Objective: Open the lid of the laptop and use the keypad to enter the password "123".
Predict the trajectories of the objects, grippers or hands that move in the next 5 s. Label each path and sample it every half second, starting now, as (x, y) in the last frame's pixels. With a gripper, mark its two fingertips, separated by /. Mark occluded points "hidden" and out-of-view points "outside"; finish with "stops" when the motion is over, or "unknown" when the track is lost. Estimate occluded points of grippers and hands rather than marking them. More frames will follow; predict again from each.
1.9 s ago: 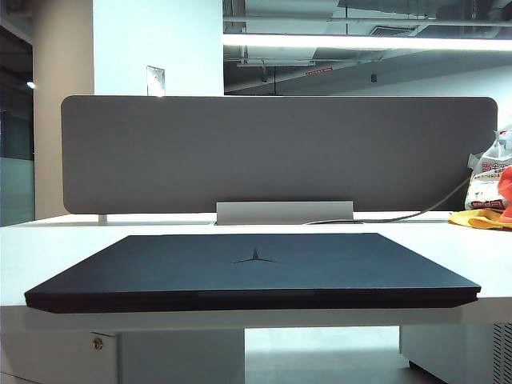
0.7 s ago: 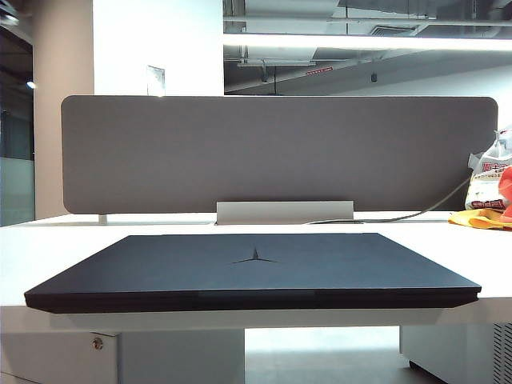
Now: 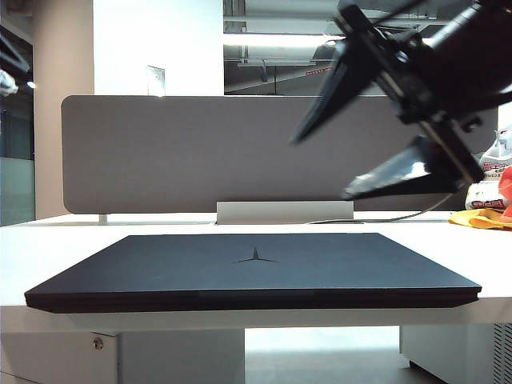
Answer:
robot's left gripper: (10, 84)/(23, 71) (2, 11)/outside outside outside stops
robot's right gripper: (293, 142)/(343, 195) (262, 103)/(311, 166) (257, 122)/(311, 184) (302, 200)/(341, 250) (301, 197)/(343, 249) (322, 253)/(333, 266) (272, 255)/(299, 303) (249, 250)/(270, 296) (238, 262)/(258, 306) (247, 274)/(261, 302) (237, 254)/(241, 263)

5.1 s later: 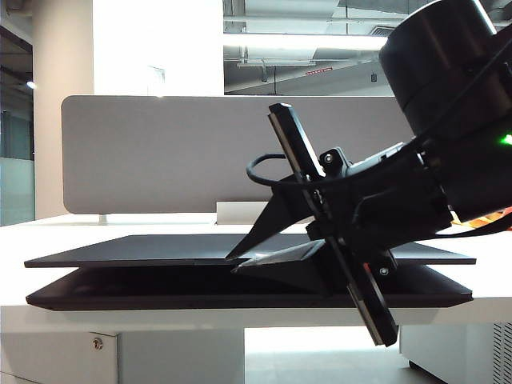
black laptop: (250, 272) (252, 254) (251, 202) (253, 189) (253, 191) (253, 191) (253, 189) (253, 186) (253, 189) (253, 193) (253, 193)
robot's right gripper: (237, 252)/(240, 261) (245, 203)/(245, 203) (243, 101)/(243, 102) (253, 74)/(253, 74) (287, 132)/(287, 132) (325, 127)/(325, 127) (327, 117)/(328, 118) (314, 98)/(314, 98) (294, 104)/(295, 104) (297, 106)/(297, 107) (307, 120)/(307, 120)

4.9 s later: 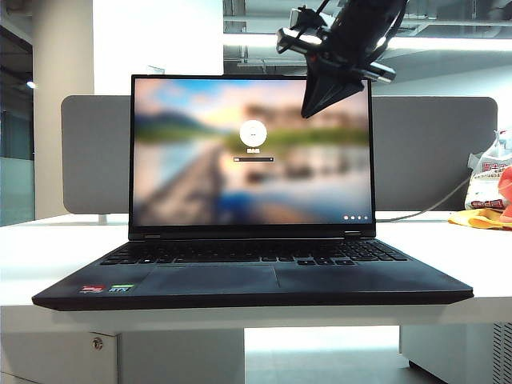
robot's right gripper: (303, 116)/(303, 116) (335, 181)/(336, 181) (354, 226)/(355, 226) (352, 244)/(352, 244) (350, 249)/(350, 249) (363, 243)/(364, 244) (365, 254)/(365, 254) (374, 240)/(375, 240) (381, 252)/(381, 252) (378, 255)/(379, 255) (371, 232)/(371, 232)

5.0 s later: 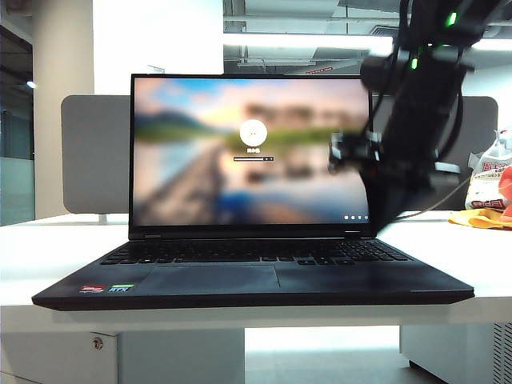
robot's right gripper: (372, 234)/(372, 234) (378, 89)/(378, 89) (497, 57)/(498, 57) outside outside outside outside outside outside outside outside

